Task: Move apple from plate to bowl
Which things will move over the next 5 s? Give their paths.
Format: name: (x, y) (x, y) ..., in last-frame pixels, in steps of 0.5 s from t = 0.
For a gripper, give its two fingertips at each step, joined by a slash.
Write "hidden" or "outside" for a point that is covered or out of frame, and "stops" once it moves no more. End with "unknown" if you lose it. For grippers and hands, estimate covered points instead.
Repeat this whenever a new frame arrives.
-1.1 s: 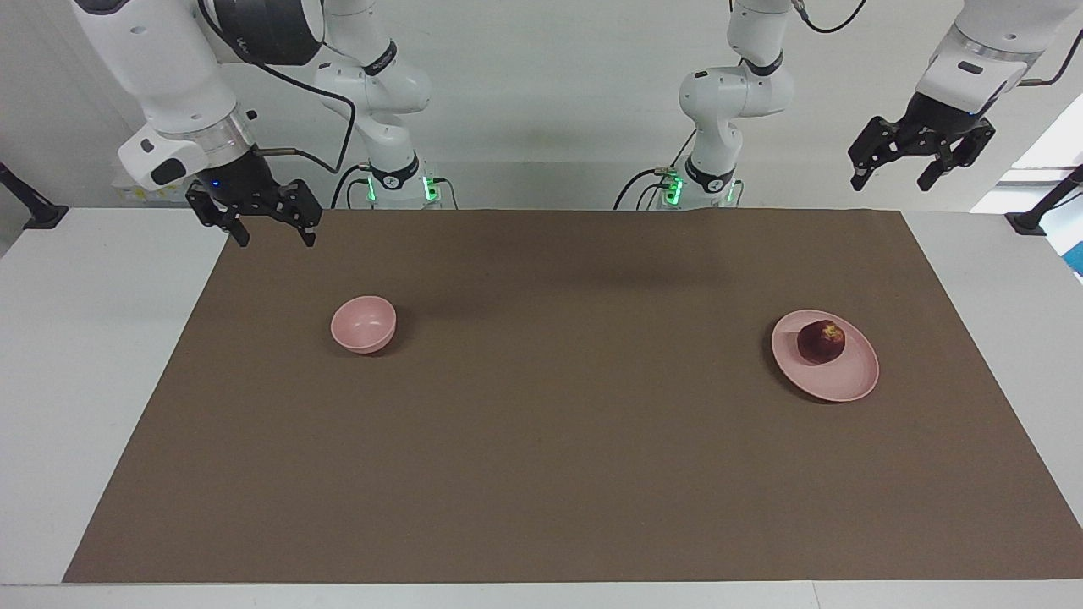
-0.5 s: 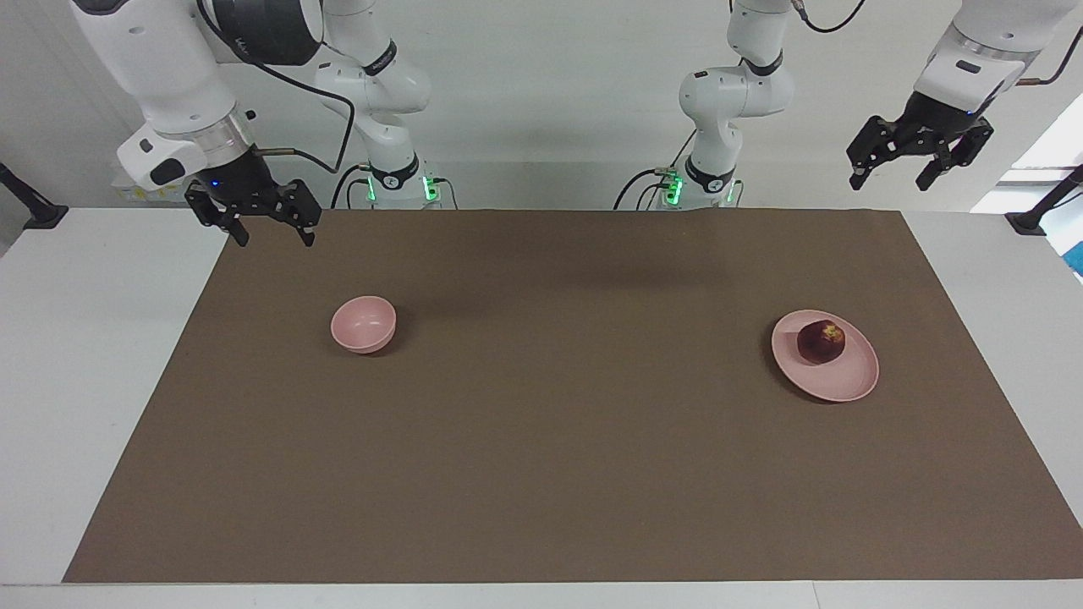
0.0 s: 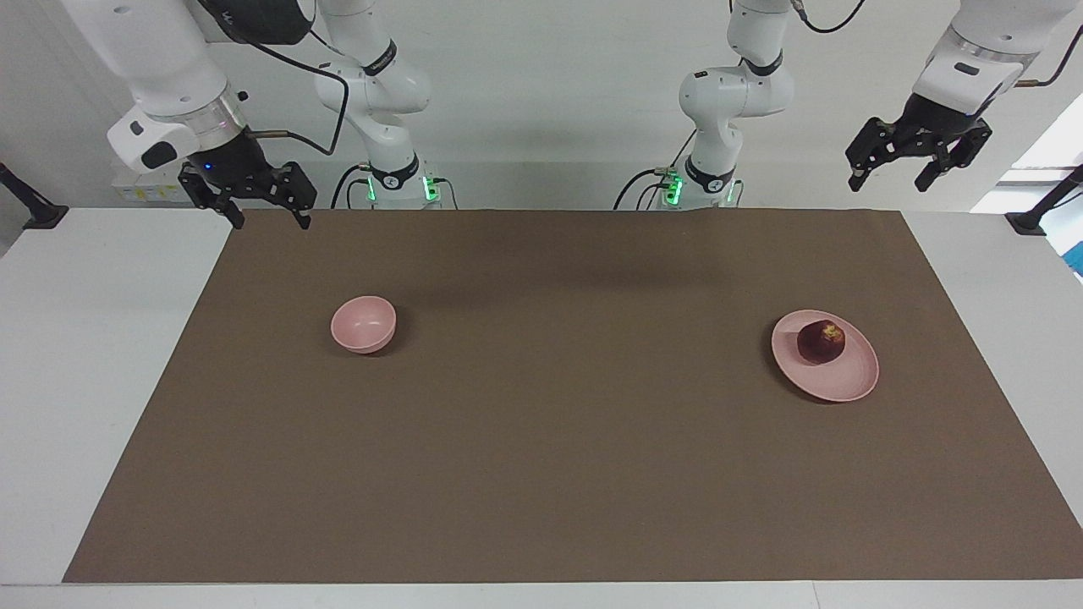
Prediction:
dark red apple: (821, 342) (821, 342) (821, 342) (821, 342) (821, 342) (821, 342) (817, 336) (772, 296) (675, 275) (643, 273) (619, 277)
robot's left gripper: (857, 187)/(919, 187) (847, 214)/(907, 213) (825, 269)/(880, 271) (813, 300)/(864, 302) (804, 337)/(851, 338) (804, 345)/(846, 345) (808, 343)/(840, 343) (764, 294)/(793, 299) (664, 272)/(689, 282) (631, 274)/(655, 285) (613, 277)/(637, 289)
robot's right gripper: (242, 223)/(304, 224) (243, 224)/(305, 224) (250, 234)/(311, 234) (264, 242)/(323, 241) (301, 267)/(356, 268) (352, 299)/(402, 302) (399, 298)/(444, 304) (462, 298)/(495, 315) (523, 284)/(548, 309) (563, 263)/(583, 293) (577, 259)/(589, 294)

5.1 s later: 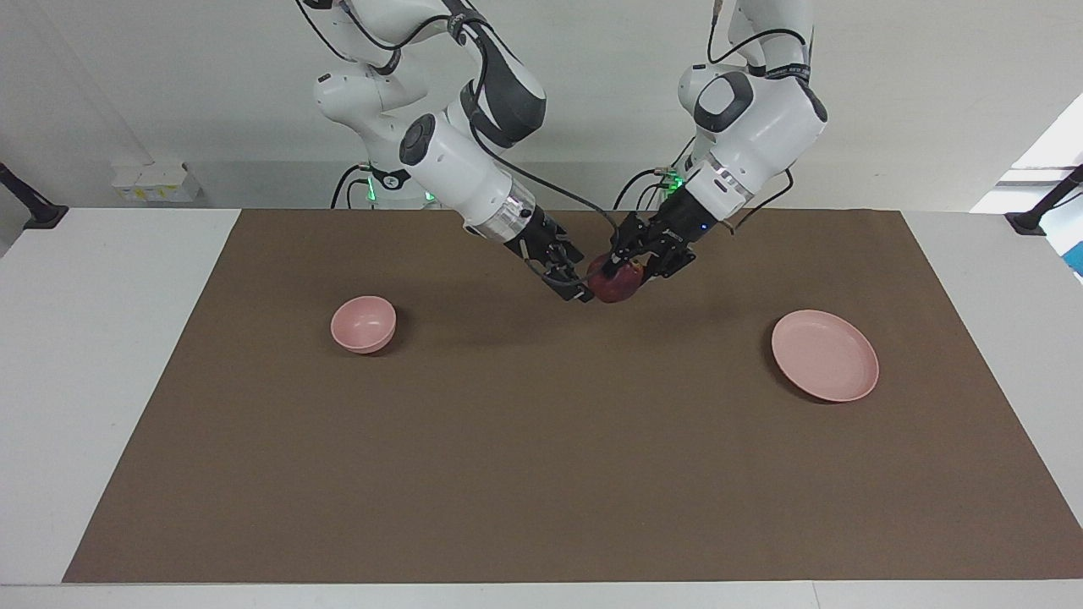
dark red apple: (613, 277) (601, 269) (601, 267) (578, 282) (512, 311) (423, 325) (369, 326) stops
robot's left gripper: (606, 274)/(630, 286) (585, 265)/(609, 276) (587, 266)/(611, 277) (586, 255)/(621, 272) (653, 258)/(693, 269) (735, 280)/(787, 285) (791, 257)/(853, 262) (862, 227)/(927, 231) (875, 225)/(937, 229) (874, 223)/(936, 227) (865, 206)/(927, 211)
robot's right gripper: (580, 261)/(589, 297) (592, 258)/(601, 290) (595, 261)/(604, 288) (584, 271)/(590, 300) (514, 307)/(522, 334) (416, 328)/(437, 349) (351, 314)/(376, 333) (346, 312)/(379, 332) (318, 317)/(366, 324) (278, 281)/(336, 286) (259, 230)/(318, 235)

